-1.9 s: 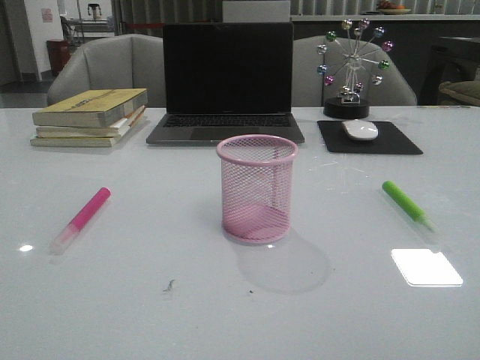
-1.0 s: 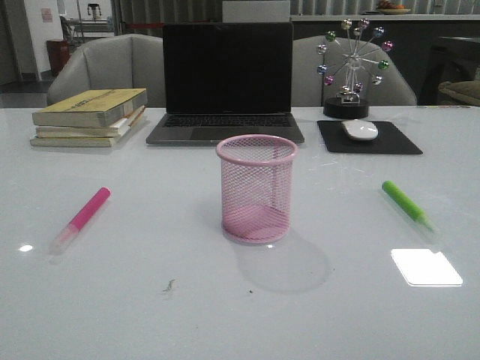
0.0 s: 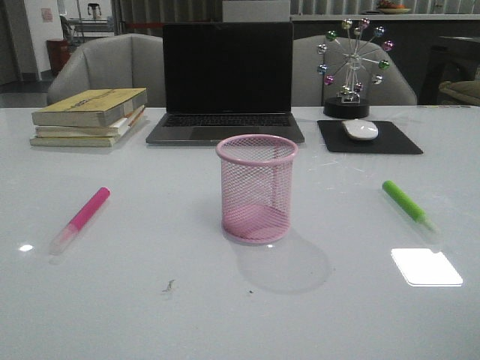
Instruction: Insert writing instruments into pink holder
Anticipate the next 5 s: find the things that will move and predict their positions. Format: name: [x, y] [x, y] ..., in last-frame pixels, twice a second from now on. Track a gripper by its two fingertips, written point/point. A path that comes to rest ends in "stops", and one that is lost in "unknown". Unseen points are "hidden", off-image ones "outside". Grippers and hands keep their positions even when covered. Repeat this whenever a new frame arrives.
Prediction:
green highlighter pen: [410, 206] [410, 206] [410, 206] [410, 206] [410, 206] [410, 206] [410, 206] [410, 206] [412, 206] [416, 206] [399, 121]
robot's right gripper: outside outside outside outside outside [436, 131]/[473, 133] [399, 168]/[430, 170] [394, 201]/[425, 203] [392, 208]/[422, 210] [397, 210]/[418, 211] [387, 142]/[407, 143]

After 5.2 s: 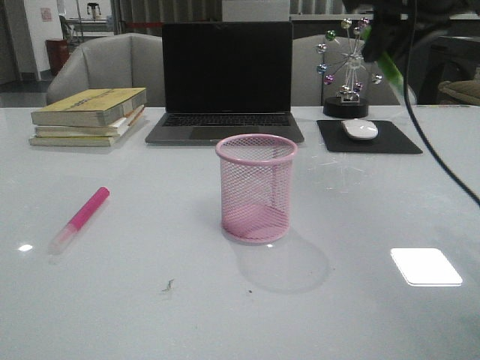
green highlighter pen: [386, 65] [317, 23] [252, 103] [252, 137] [253, 155] [253, 173] stops
robot's left gripper: outside outside outside outside outside outside outside outside outside/[19, 60] [50, 136]/[79, 136] [68, 195]/[96, 195]
robot's right gripper: [368, 67]/[388, 67] outside [234, 92]/[254, 90] [234, 127]/[261, 123] [258, 37]/[295, 35] outside outside outside outside outside outside

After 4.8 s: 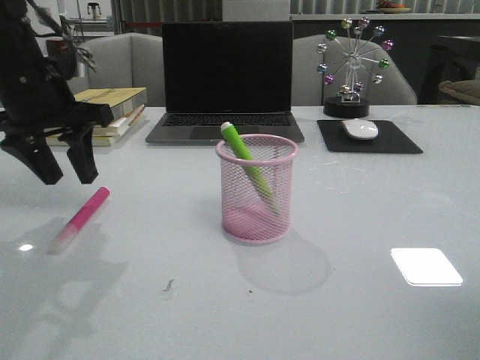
pink highlighter pen: [80, 220] [80, 220] [79, 218] [120, 145] [191, 89] [257, 80] [274, 105] [272, 138] [270, 171] [269, 175] [269, 175]
robot's left gripper: [62, 176]/[90, 176] [81, 212]/[108, 212] [93, 216]/[107, 216] [120, 164]/[133, 165] [197, 66]/[210, 67] [267, 48]/[282, 46] [276, 85]/[293, 84] [265, 100]/[294, 99] [235, 24]/[273, 23] outside outside

